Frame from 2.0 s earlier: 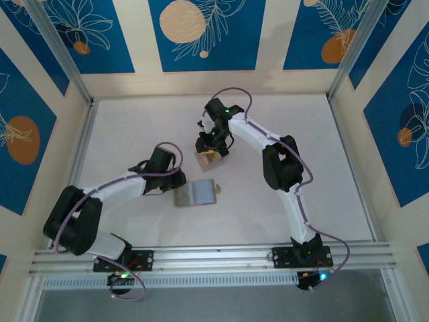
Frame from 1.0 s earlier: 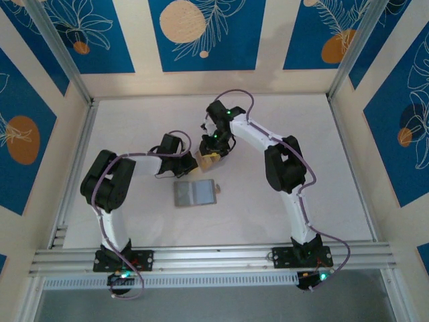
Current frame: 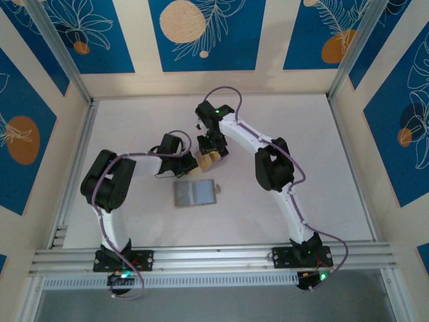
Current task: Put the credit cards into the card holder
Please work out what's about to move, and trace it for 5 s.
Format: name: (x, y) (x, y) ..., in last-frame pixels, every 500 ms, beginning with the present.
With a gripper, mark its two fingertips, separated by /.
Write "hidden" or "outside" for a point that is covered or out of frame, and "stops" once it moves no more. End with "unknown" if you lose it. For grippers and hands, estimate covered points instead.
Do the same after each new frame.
robot's right gripper: (205, 154)/(210, 152) (203, 155)/(208, 154) (202, 154)/(208, 152) (216, 138)/(222, 137) (218, 138)/(224, 136) (217, 142)/(223, 140) (218, 143)/(222, 142) (218, 143)/(222, 142) (216, 142)/(220, 142) (208, 148)/(213, 147) (210, 148)/(215, 147)

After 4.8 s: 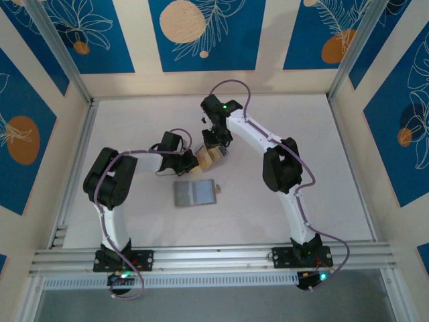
black credit card: (219, 148) (219, 148) (219, 148) (219, 148) (219, 148) (217, 144) (211, 150) (202, 165) (193, 180) (196, 183) (197, 184)
robot's left gripper: (199, 166)/(199, 165) (199, 165)/(199, 165) (199, 165)/(200, 165) (199, 165)/(200, 165) (199, 165)/(200, 165) (200, 165)/(200, 165) (199, 155)/(200, 155) (185, 182)/(186, 181) (180, 192)/(180, 192) stops
robot's right gripper: (210, 147)/(215, 146) (210, 147)/(216, 145) (212, 144)/(219, 141) (214, 146)/(218, 144) (215, 145)/(216, 145) (214, 138)/(215, 138) (220, 147)/(220, 146) (203, 168)/(203, 168) (194, 176)/(195, 176) (197, 179)/(198, 179) (199, 182)/(200, 182)

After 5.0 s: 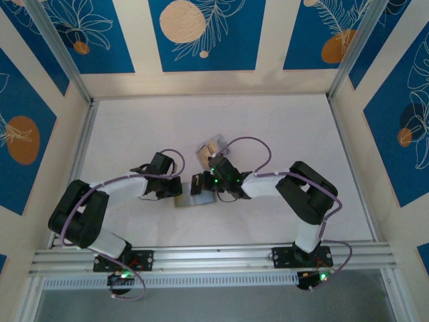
black credit card: (197, 184) (196, 185) (196, 187) (194, 188) (194, 192) (190, 195) (187, 196) (187, 197) (188, 197) (184, 197) (181, 197)
robot's left gripper: (179, 192)/(180, 192) (179, 192)/(180, 192) (179, 192)/(180, 191) (178, 192)/(178, 192) (178, 192)/(179, 192) (179, 191)/(179, 191) (175, 193)/(177, 192) (169, 196)/(170, 196) stops
robot's right gripper: (199, 181)/(200, 181) (198, 183)/(199, 183) (197, 185)/(198, 186) (195, 188)/(195, 188) (194, 191)/(194, 191) (192, 194)/(192, 194) (185, 194)/(188, 194) (190, 198)/(197, 198) (194, 193)/(195, 193) (194, 198)/(194, 197) (189, 197)/(189, 197)

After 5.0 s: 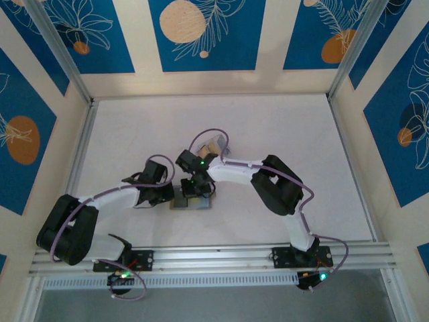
robot's right gripper: (189, 197)/(189, 197) (195, 191)/(198, 190) (195, 190)/(203, 188) (190, 191)/(198, 189) (184, 191)/(191, 190) (183, 191)/(191, 190) (187, 188)/(195, 187) (199, 184)/(199, 184) (204, 184)/(204, 184) (204, 188)/(205, 188) (192, 192)/(192, 192)

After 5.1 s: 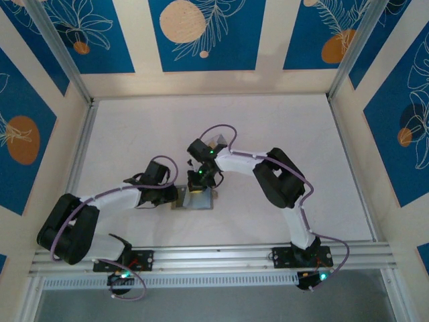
robot's left gripper: (174, 196)/(176, 196) (171, 197)/(176, 196) (162, 193)/(169, 192) (162, 194)/(169, 192) (174, 192)/(177, 191) (179, 195)/(182, 195) stops
robot's right gripper: (191, 192)/(192, 192) (180, 192)/(187, 192) (172, 190)/(181, 191) (162, 173)/(172, 174) (185, 179)/(185, 179) (203, 199)/(203, 199) (206, 195)/(207, 195) (216, 150)/(222, 150) (221, 138)/(229, 138) (222, 140)/(227, 140) (221, 143)/(221, 142)

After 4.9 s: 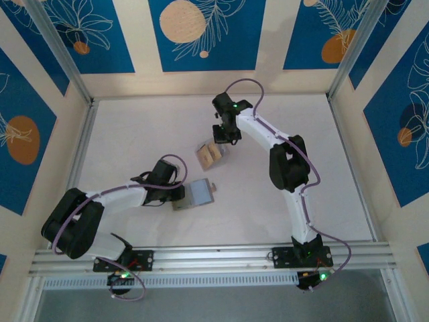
silver-white credit card: (221, 146) (219, 144) (202, 163) (188, 174) (188, 184) (188, 187) (188, 189) (189, 192) (188, 193) stops
robot's left gripper: (181, 194)/(183, 193) (181, 194)/(183, 193) (179, 196)/(180, 195) (177, 198)/(178, 197) (176, 198)/(178, 198) (176, 198)/(178, 197) (176, 198)/(178, 197) (176, 198)/(178, 197) (176, 198)/(177, 198) (172, 198)/(174, 198) (169, 200)/(170, 200)
robot's right gripper: (221, 142)/(222, 142) (220, 138)/(221, 138) (203, 159)/(203, 159) (188, 172)/(189, 172) (188, 181)/(188, 181) (187, 181)/(187, 181) (190, 188)/(190, 188) (190, 190)/(190, 190) (189, 192)/(190, 192) stops

